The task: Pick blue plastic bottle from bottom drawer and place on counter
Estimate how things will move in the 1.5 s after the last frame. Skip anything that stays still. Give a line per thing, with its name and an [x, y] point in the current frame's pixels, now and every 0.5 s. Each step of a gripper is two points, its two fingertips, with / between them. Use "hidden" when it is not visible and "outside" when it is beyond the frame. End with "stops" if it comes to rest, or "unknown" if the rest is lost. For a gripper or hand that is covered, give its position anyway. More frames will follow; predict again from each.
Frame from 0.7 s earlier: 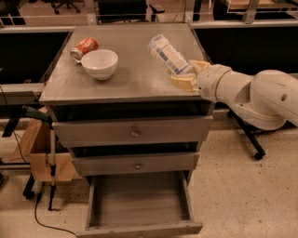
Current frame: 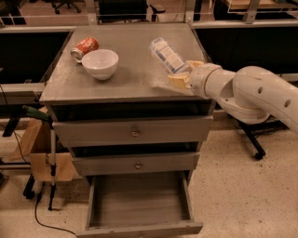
plastic bottle with blue and white label: [170, 58] [183, 61] [189, 64] [190, 66]
robot gripper: [169, 78]/[187, 62] [179, 79]/[198, 66] [181, 81]/[204, 66] [180, 81]/[207, 65]

